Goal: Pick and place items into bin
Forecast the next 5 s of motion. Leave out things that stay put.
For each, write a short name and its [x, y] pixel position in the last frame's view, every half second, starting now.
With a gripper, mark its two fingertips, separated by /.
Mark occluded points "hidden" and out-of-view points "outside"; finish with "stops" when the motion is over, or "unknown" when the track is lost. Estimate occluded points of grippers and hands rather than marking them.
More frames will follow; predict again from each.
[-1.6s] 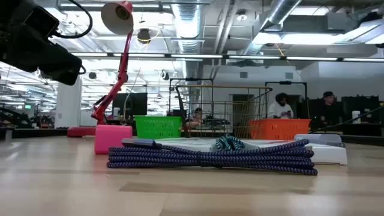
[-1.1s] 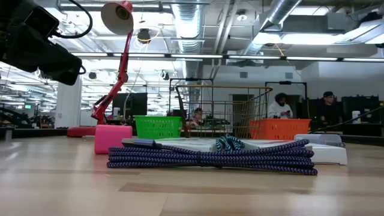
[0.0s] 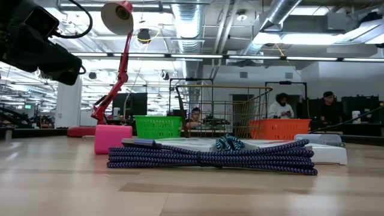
robot's left gripper: [80, 64]/[72, 60] [80, 64]/[72, 60] [80, 64]/[72, 60] [80, 64]/[72, 60] [80, 64]/[72, 60] [84, 64]/[76, 61] [98, 63]/[94, 58] [110, 66]/[106, 55] [132, 65]/[128, 54] [137, 70]/[134, 58] [125, 84]/[123, 69]

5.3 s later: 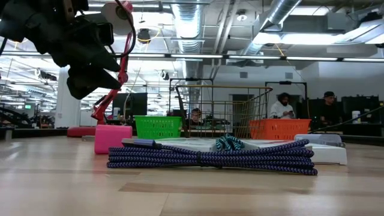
pink box: [113, 140] [113, 140] [113, 140] [113, 140] [113, 140] [113, 140] [113, 140] [113, 140] [113, 140] [111, 138] [123, 98]
robot's left gripper: [124, 85]/[122, 69] [136, 59]/[133, 43] [144, 73]/[143, 60] [136, 113]/[135, 102] [125, 121]/[122, 112] [126, 120]/[122, 113] [126, 119]/[121, 113] [118, 149]/[110, 149] [121, 150]/[113, 150] [118, 150]/[113, 149] [128, 103]/[122, 104]

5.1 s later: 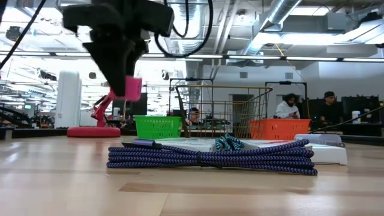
pink box: [126, 88] [143, 82] [154, 91] [154, 95] [153, 100] [157, 100] [159, 112] hidden hidden hidden hidden
robot's left gripper: [130, 93]/[125, 95] [144, 85]/[142, 89] [155, 93]/[153, 96] [159, 95]/[158, 97] [160, 95]/[158, 97] [163, 95]/[162, 97] [164, 95]/[163, 97] [159, 95]/[158, 98] [134, 88]/[131, 92] [140, 82]/[133, 86] [141, 79]/[132, 84]

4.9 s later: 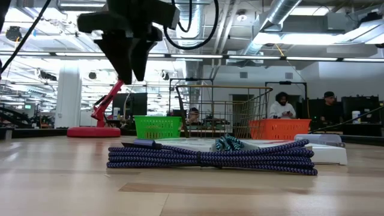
robot's left gripper: [141, 80]/[130, 84] [172, 19]/[152, 1] [146, 13]/outside [145, 30]/[130, 15] [146, 30]/[134, 14] [146, 30]/[134, 14] [147, 30]/[135, 14] [148, 32]/[137, 16] stops
robot's right gripper: outside outside outside outside outside outside [312, 27]/[305, 34] [319, 61]/[309, 67] [323, 97]/[312, 102] [324, 107]/[309, 113] [323, 121]/[304, 122]

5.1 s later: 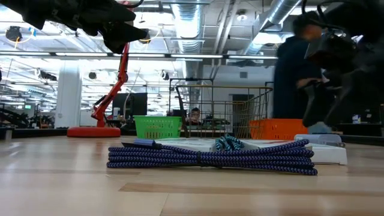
translucent plastic case: [319, 143] [314, 139] [314, 137] [305, 137] [305, 137] [305, 137] [312, 143] stops
flat white box: [295, 152] [295, 152] [294, 152] [282, 152] stops
robot's right gripper: [324, 125]/[304, 126] [327, 137]/[304, 136] [330, 137]/[306, 136] [328, 148]/[303, 146] [323, 146]/[304, 145] [325, 146]/[303, 146] [340, 155]/[315, 154] [341, 154]/[315, 154] [338, 152]/[315, 154] [344, 150]/[319, 154] [344, 145]/[315, 152]

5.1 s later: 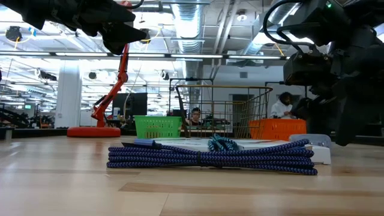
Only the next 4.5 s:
translucent plastic case: [310, 145] [306, 143] [301, 141] [299, 141] [299, 142] [300, 143] [299, 144] [297, 143] [295, 134] [279, 100]
robot's right gripper: [341, 145]/[314, 152] [325, 142]/[303, 148] [319, 144]/[302, 148] [320, 147]/[308, 149] [329, 148]/[306, 150] [318, 146]/[295, 146] [315, 146]/[297, 146] [314, 145]/[299, 145] [317, 143]/[303, 144] [296, 105]/[281, 109]

